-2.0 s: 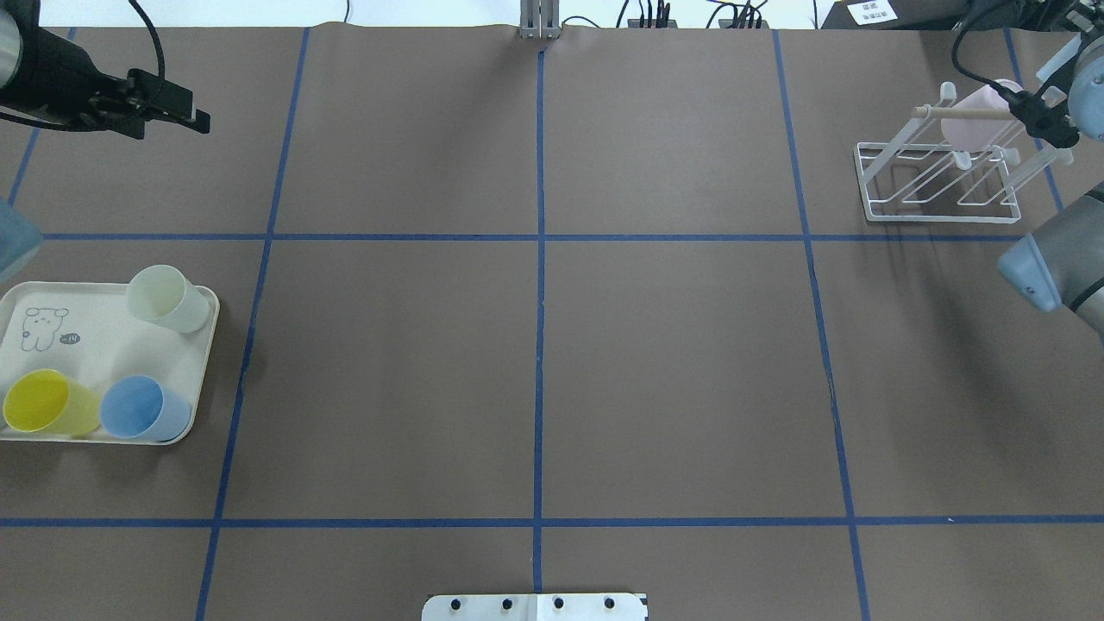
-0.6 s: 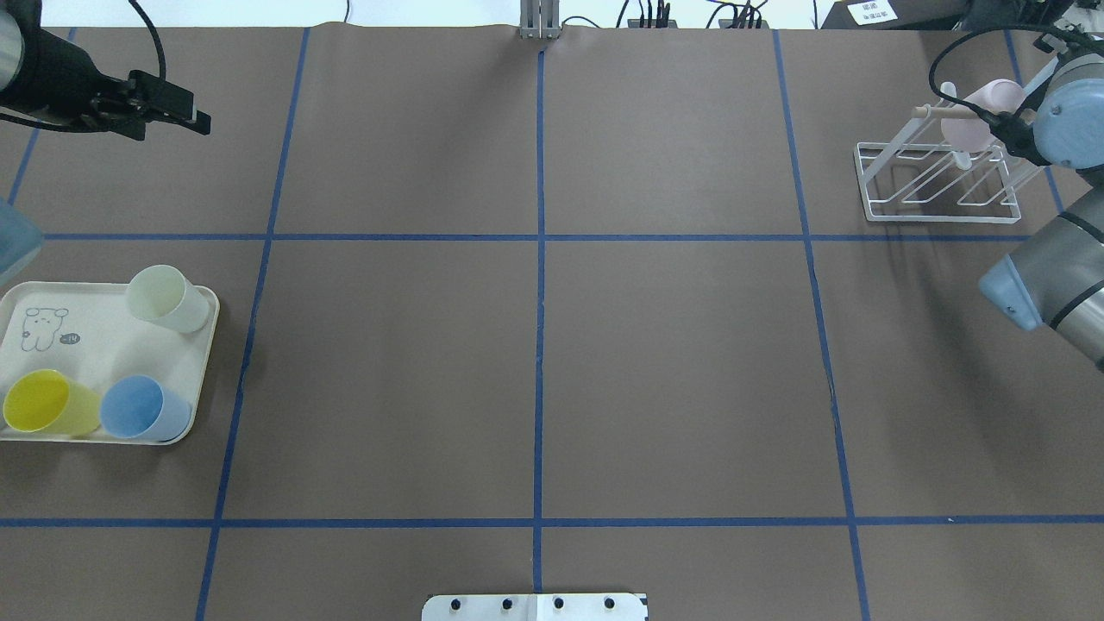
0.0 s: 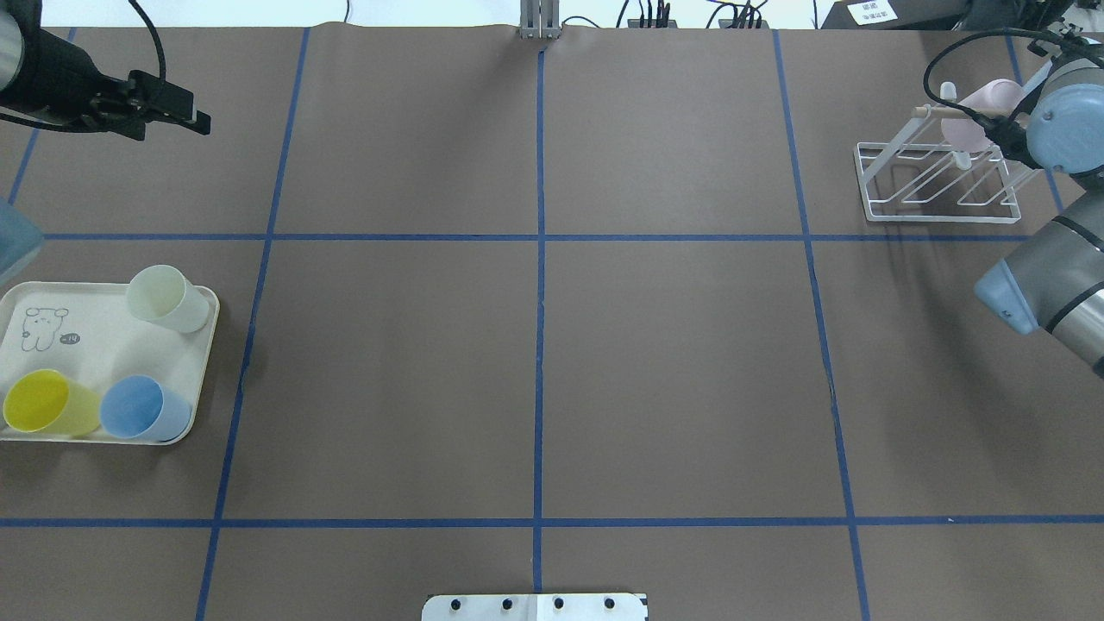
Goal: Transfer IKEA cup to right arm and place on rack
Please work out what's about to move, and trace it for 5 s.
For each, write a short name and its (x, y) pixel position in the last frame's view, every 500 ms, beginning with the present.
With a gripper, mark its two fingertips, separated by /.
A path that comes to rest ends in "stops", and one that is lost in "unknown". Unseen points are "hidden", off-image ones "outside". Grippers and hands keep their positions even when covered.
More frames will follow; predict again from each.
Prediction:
robot's left gripper: (145, 131)/(205, 126) (145, 131)/(206, 126) (145, 130)/(206, 125) (127, 135)/(188, 132) (29, 147)/(92, 155) outside outside/(14, 275) (59, 287)/(124, 289) (101, 280)/(154, 276) (118, 292)/(159, 290) (140, 296)/(144, 296)
robot's right gripper: outside/(1067, 38) outside/(1054, 34) (1102, 54)/(1046, 15) (1081, 32)/outside (992, 70)/outside (907, 95)/(954, 29) (801, 162)/(851, 115) (751, 192)/(802, 146) (744, 200)/(794, 153) stops

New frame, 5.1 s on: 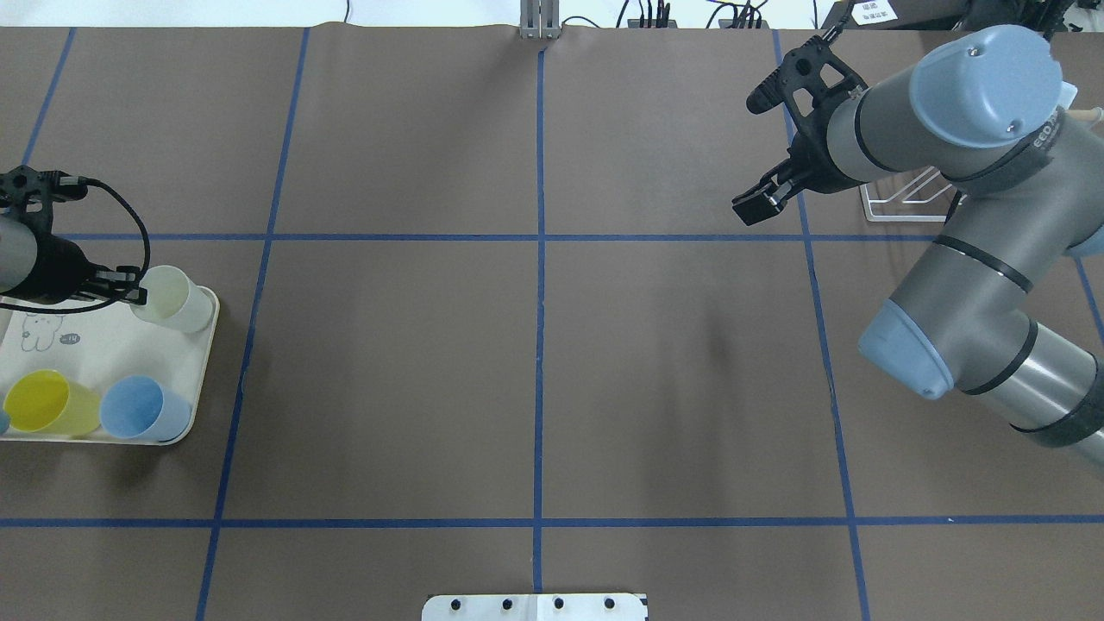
white cup: (171, 300) (164, 271) (180, 228) (265, 169) (350, 111) (401, 112) (431, 134) (445, 139) (456, 139) (464, 140) (466, 140)
robot's left gripper: (141, 296)/(143, 295) (126, 270)/(128, 269) (176, 205)/(177, 205) (278, 145)/(279, 144) (338, 117)/(339, 116) (369, 137)/(370, 136) (393, 151)/(395, 150) (411, 154)/(412, 152) (422, 154)/(424, 152) (427, 151)/(428, 150) (428, 150)/(431, 147)
robot's right gripper: (738, 207)/(787, 159) (728, 211)/(776, 162) (687, 216)/(732, 165) (600, 191)/(642, 139) (518, 202)/(559, 145) (460, 210)/(504, 148) (447, 205)/(490, 138) (449, 199)/(490, 129) (450, 201)/(489, 129) (452, 200)/(488, 131) (455, 192)/(488, 131)

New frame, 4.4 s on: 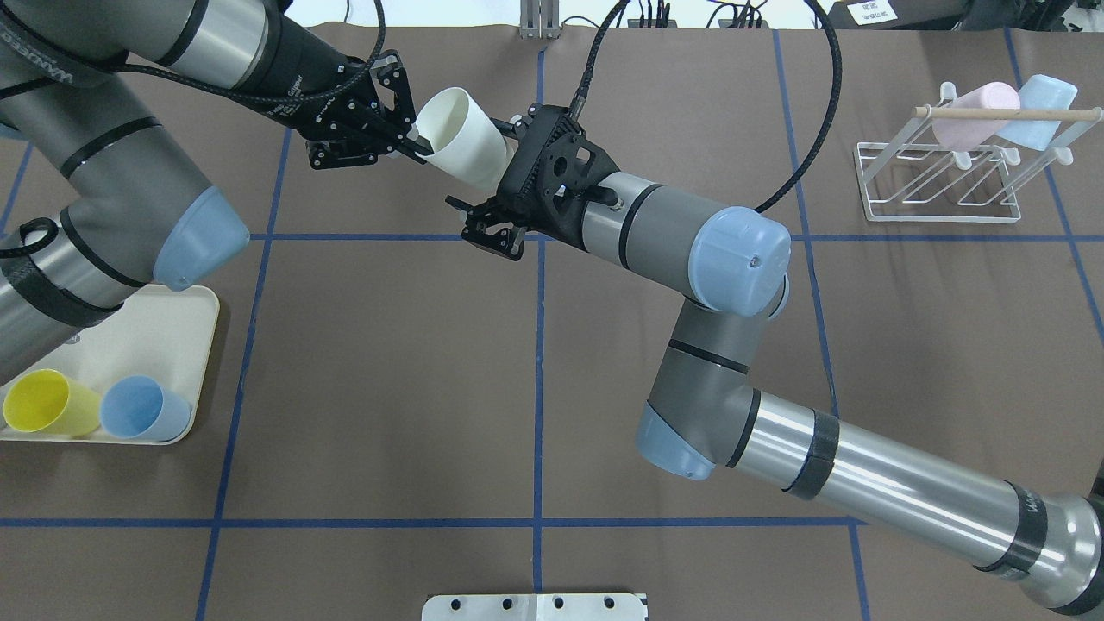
white cup: (464, 140) (466, 140) (467, 141) (469, 141) (554, 104) (665, 72) (780, 44) (896, 15) (964, 18) (987, 24) (967, 42)
robot's left gripper: (425, 152)/(427, 151) (428, 150)/(429, 149) (418, 157)/(440, 136) (369, 144)/(425, 89) (295, 145)/(350, 106) (256, 161)/(310, 129) (252, 165)/(307, 134) stops
robot's right gripper: (451, 200)/(489, 130) (454, 194)/(488, 132) (458, 187)/(486, 135) (468, 181)/(497, 130) (541, 151)/(569, 103) (672, 100)/(694, 46) (812, 58)/(816, 2) (936, 10)/outside outside (1035, 10)/outside (1019, 23)/outside

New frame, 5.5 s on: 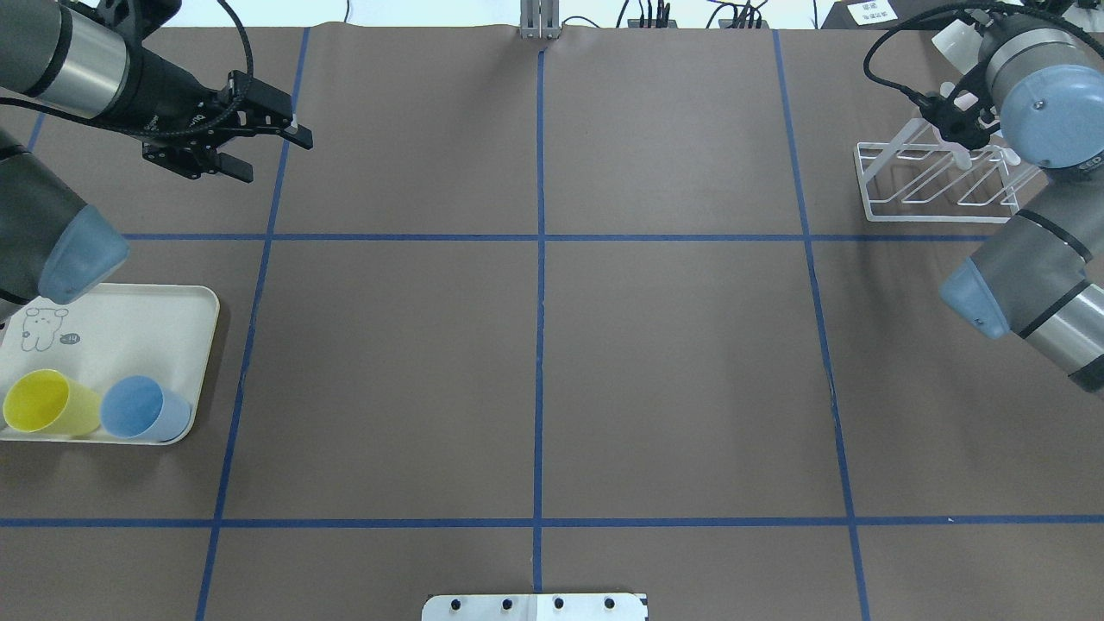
white cup: (964, 47) (966, 56) (955, 73) (945, 86) (934, 98) (924, 111) (927, 115) (928, 116) (928, 116) hidden hidden
robot's left gripper: (254, 172)/(308, 142) (254, 172)/(308, 142) (254, 173)/(308, 143) (254, 174)/(308, 144) (254, 174)/(308, 144) (250, 173)/(304, 143) (198, 166)/(252, 140) (84, 188)/(139, 179) outside/(15, 264) outside outside
robot's right gripper: (1019, 27)/outside (1022, 34)/(982, 7) (1009, 49)/(969, 23) (998, 65)/(959, 39) (997, 75)/(947, 42) (988, 68)/(934, 31) (951, 61)/(920, 5) (902, 85)/(916, 10) (826, 130)/(876, 65) (779, 232)/(822, 180) (773, 245)/(820, 195)

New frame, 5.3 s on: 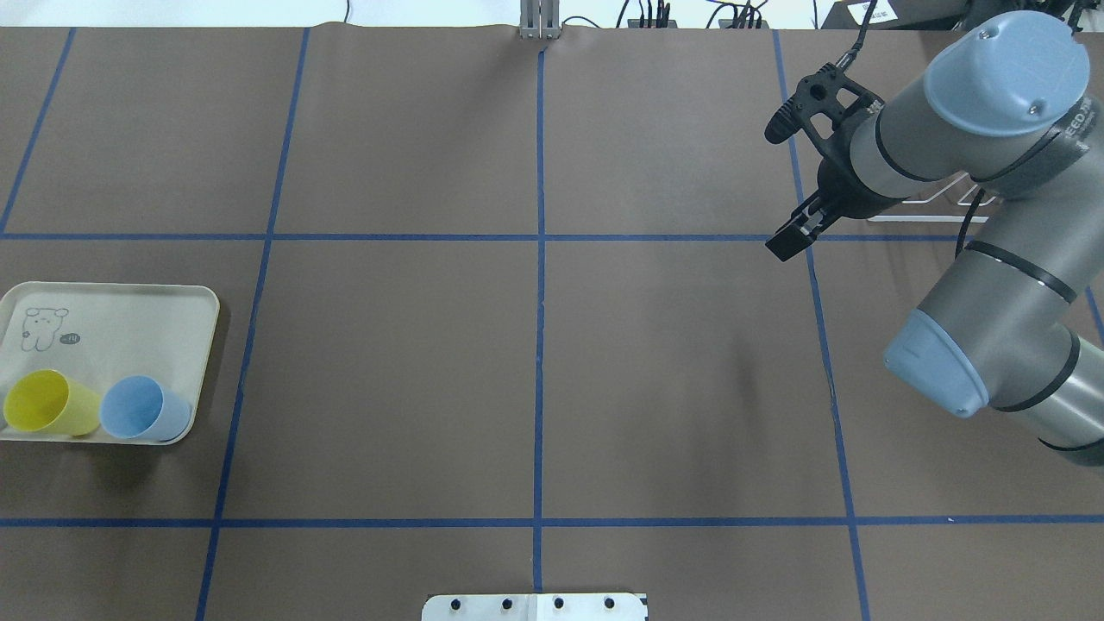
grey cup: hidden hidden hidden hidden (0, 386) (2, 372) (14, 251) (46, 155) (162, 112) (296, 100) (364, 130)
robot's left gripper: outside outside outside outside outside outside outside (3, 127)/(4, 126) (109, 74)/(110, 72) (251, 116)/(252, 114) (308, 129)/(309, 127)
robot's right gripper: (774, 246)/(822, 196) (774, 246)/(822, 197) (773, 246)/(821, 196) (773, 245)/(821, 195) (770, 244)/(818, 194) (755, 236)/(802, 185) (718, 214)/(762, 159) (655, 199)/(695, 141) (597, 199)/(632, 135) (533, 216)/(571, 148) (472, 241)/(514, 172)

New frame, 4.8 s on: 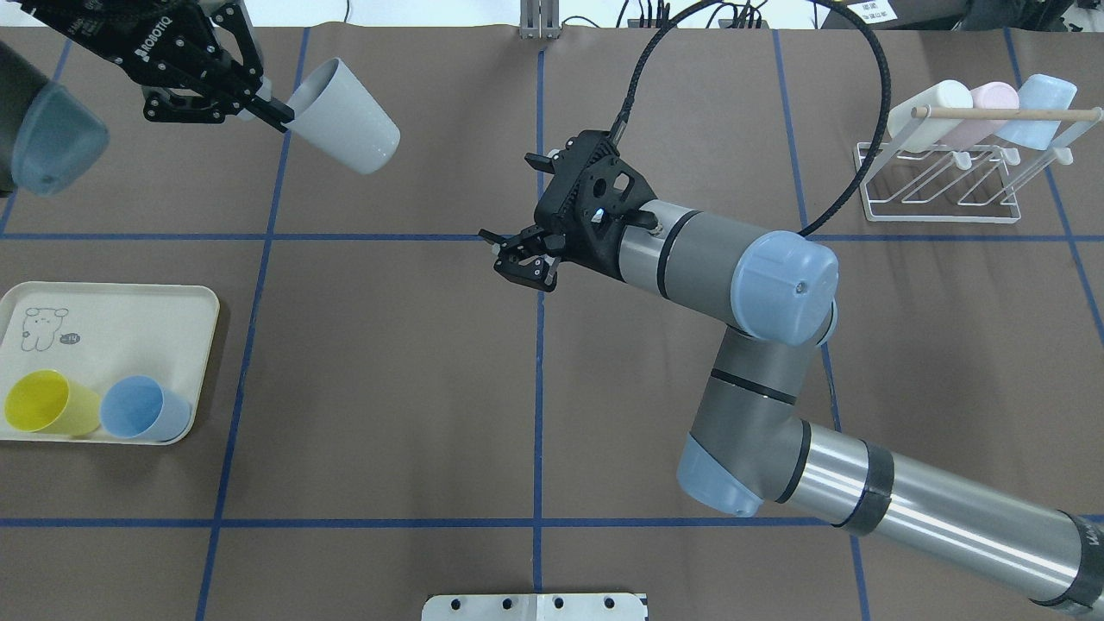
grey cup: (343, 117) (390, 145) (425, 167) (439, 174) (444, 180) (449, 182) (453, 183) (456, 181) (461, 174) (482, 162) (531, 133)
robot's left gripper: (288, 124)/(290, 122) (338, 151)/(340, 149) (371, 170)/(373, 168) (387, 177)/(388, 175) (392, 183)/(394, 181) (396, 185)/(397, 184) (405, 190)/(407, 189) (408, 191)/(410, 190) (406, 192)/(423, 177) (354, 170)/(415, 114) (298, 142)/(353, 100)
robot's right gripper: (490, 231)/(531, 162) (456, 239)/(498, 169) (445, 232)/(490, 160) (443, 232)/(487, 161) (440, 233)/(485, 161) (438, 233)/(481, 165) (436, 235)/(477, 168) (439, 223)/(475, 166) (445, 217)/(480, 164) (465, 204)/(498, 151) (568, 162)/(597, 109)

